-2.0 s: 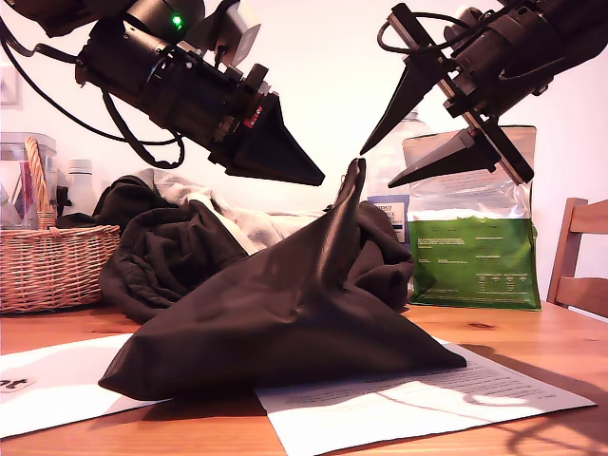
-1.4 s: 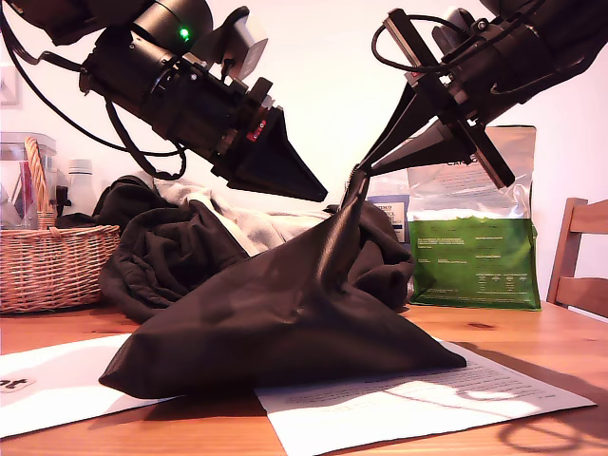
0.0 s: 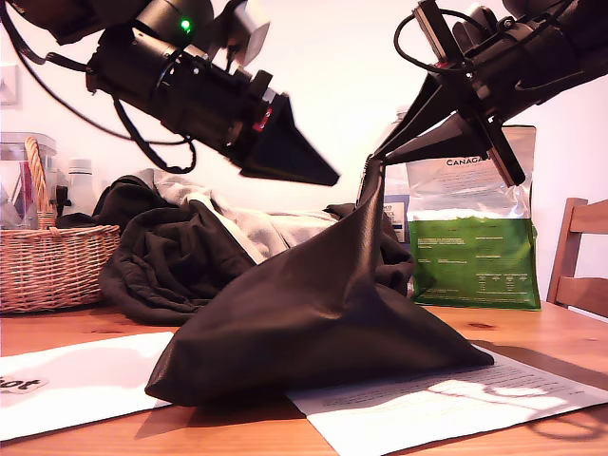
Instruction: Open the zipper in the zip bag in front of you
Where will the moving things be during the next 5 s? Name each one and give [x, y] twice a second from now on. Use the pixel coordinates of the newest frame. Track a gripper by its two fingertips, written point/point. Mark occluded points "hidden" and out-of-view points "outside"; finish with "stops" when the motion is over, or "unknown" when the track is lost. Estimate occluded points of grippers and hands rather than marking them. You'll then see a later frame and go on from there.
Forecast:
printed paper sheet: [429, 392] [429, 392] [429, 392] [429, 392] [429, 392] [433, 392] [440, 392] stops
robot's left gripper: [338, 182]/[340, 181] [353, 221]/[363, 220] [367, 202]/[374, 199] [367, 202]/[368, 202] [325, 238]/[325, 238] [358, 220]/[362, 216] [368, 227]/[380, 227] [367, 214]/[374, 213] [377, 213]/[378, 212] [367, 224]/[368, 224] [350, 240]/[351, 240]
robot's right gripper: [375, 158]/[377, 162] [375, 159]/[377, 162] [372, 159]/[374, 162] [372, 159]/[374, 162] [374, 165]/[377, 167] [376, 167]/[378, 170] [379, 170]/[381, 173] [378, 169]/[380, 172] [378, 170]/[380, 172] [378, 173]/[380, 175] [384, 180]/[386, 183]

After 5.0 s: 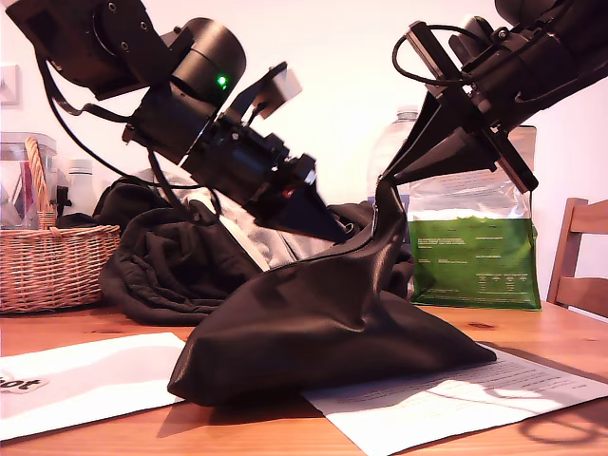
robot's left gripper: [350, 240]/[351, 240] [367, 223]/[373, 222] [368, 218]/[380, 217] [376, 233]/[380, 233] [378, 233]/[379, 233] [371, 240]/[371, 240] [367, 244]/[367, 244] [359, 246]/[359, 246] [370, 235]/[377, 238] [382, 213]/[388, 215] [387, 259]/[391, 258]
robot's right gripper: [384, 180]/[386, 183] [384, 181]/[386, 183] [384, 181]/[386, 184] [384, 181]/[386, 184] [384, 181]/[386, 184] [390, 188]/[392, 190] [401, 198]/[403, 201] [415, 211]/[418, 214] [415, 212]/[418, 214] [410, 213]/[413, 215] [410, 214]/[413, 216]

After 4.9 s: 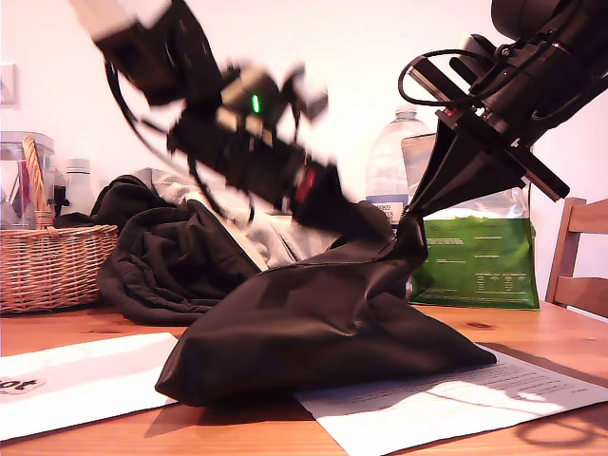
black leather zip bag: [327, 325] [327, 326] [327, 326] [326, 326] [324, 327] [317, 326] [314, 326] [334, 327] [340, 326] [336, 326] [332, 325]
printed paper sheet: [436, 392] [436, 392] [436, 392] [435, 392] [431, 392] [422, 392] [418, 392] [441, 392] [448, 392] [443, 391] [436, 391]
robot's left gripper: [389, 237]/[393, 235] [390, 255]/[393, 256] [396, 253]/[400, 253] [394, 258]/[396, 259] [391, 265]/[391, 265] [366, 276]/[367, 276] [352, 257]/[352, 257] [392, 281]/[399, 283] [385, 280]/[393, 283] [383, 266]/[390, 268] [400, 248]/[406, 249]
robot's right gripper: [409, 213]/[412, 215] [410, 214]/[413, 216] [410, 214]/[413, 216] [407, 212]/[409, 214] [407, 212]/[410, 215] [411, 219]/[414, 221] [412, 219]/[415, 221] [416, 220]/[419, 222] stops

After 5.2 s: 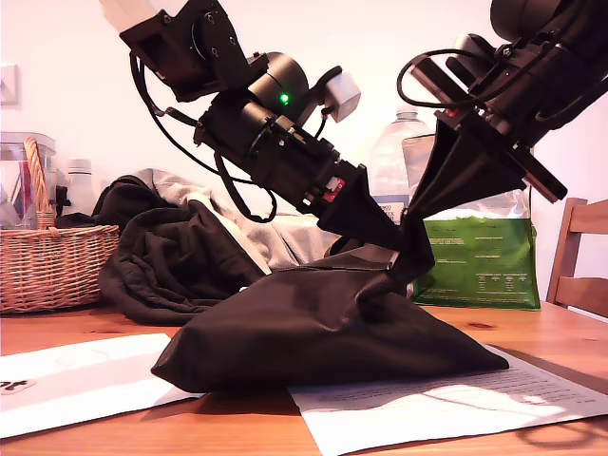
black leather zip bag: [330, 325] [327, 325] [326, 325] [325, 325] [324, 325] [319, 326] stops
printed paper sheet: [433, 391] [429, 391] [428, 391] [425, 391] [423, 391] [418, 391] stops
robot's left gripper: [406, 250]/[411, 251] [397, 253]/[402, 255] [396, 257]/[402, 259] [401, 258]/[404, 259] [403, 260]/[403, 260] [389, 266]/[389, 266] [389, 265]/[389, 265] [391, 263]/[391, 263] [384, 268]/[384, 268] [371, 258]/[371, 258] [353, 239]/[353, 239]
robot's right gripper: [408, 215]/[410, 217] [404, 210]/[407, 212] [404, 210]/[407, 212] [404, 209]/[406, 211] [404, 209]/[406, 211] [411, 216]/[414, 218] [402, 209]/[426, 227] [393, 233]/[405, 241] [406, 239]/[410, 241] [411, 240]/[415, 242] [411, 240]/[415, 242]

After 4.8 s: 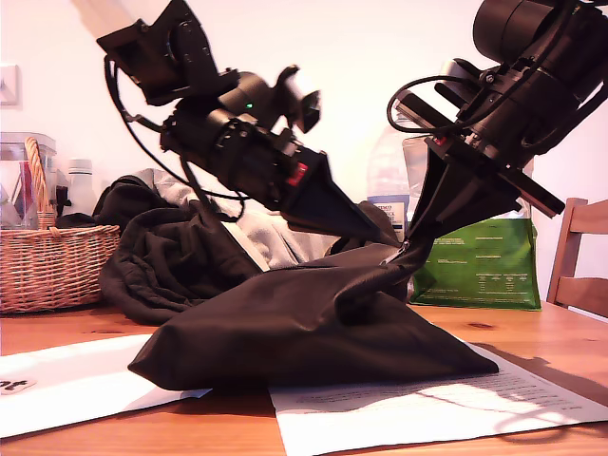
black leather zip bag: [317, 326] [319, 325] [325, 323] [331, 321] [332, 321] [332, 321] [332, 321] [326, 320] [322, 319] stops
printed paper sheet: [413, 391] [418, 391] [426, 391] [435, 390] [437, 390] [437, 390] [437, 390] [430, 390] [425, 390] stops
robot's left gripper: [377, 240]/[377, 240] [338, 248]/[338, 248] [343, 66]/[343, 66] outside outside outside outside [357, 198]/[361, 202] [363, 190]/[368, 196] [372, 226]/[377, 231] [382, 209]/[388, 212]
robot's right gripper: [411, 240]/[415, 242] [410, 238]/[414, 240] [414, 235]/[418, 237] [421, 232]/[424, 234] [421, 232]/[424, 234] [421, 232]/[424, 234] [421, 232]/[424, 234] [410, 224]/[413, 227] [400, 212]/[403, 215] stops

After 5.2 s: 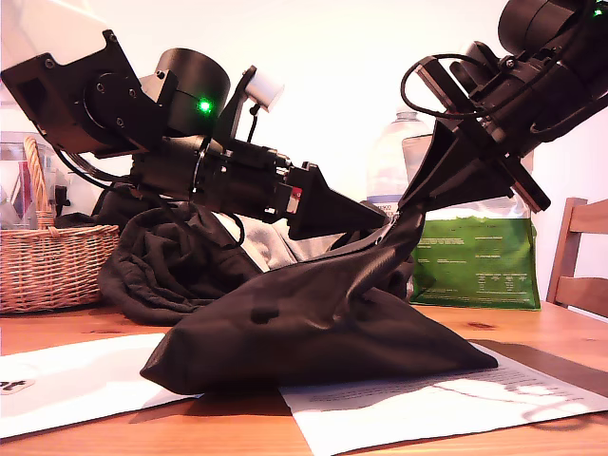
robot's left gripper: [381, 220]/[387, 222] [390, 233]/[395, 235] [389, 240]/[394, 242] [386, 249]/[391, 251] [393, 252]/[397, 254] [397, 253]/[399, 254] [395, 254]/[396, 254] [383, 254]/[384, 255] [358, 263]/[360, 263] [343, 273]/[345, 273] [322, 272]/[322, 272]
robot's right gripper: [399, 211]/[402, 214] [399, 211]/[402, 213] [399, 211]/[402, 214] [400, 213]/[402, 216] [399, 212]/[402, 214] [399, 212]/[402, 214] [399, 212]/[402, 215] [398, 210]/[401, 213] [403, 214]/[406, 217] [408, 219]/[411, 221] [415, 227]/[418, 229]

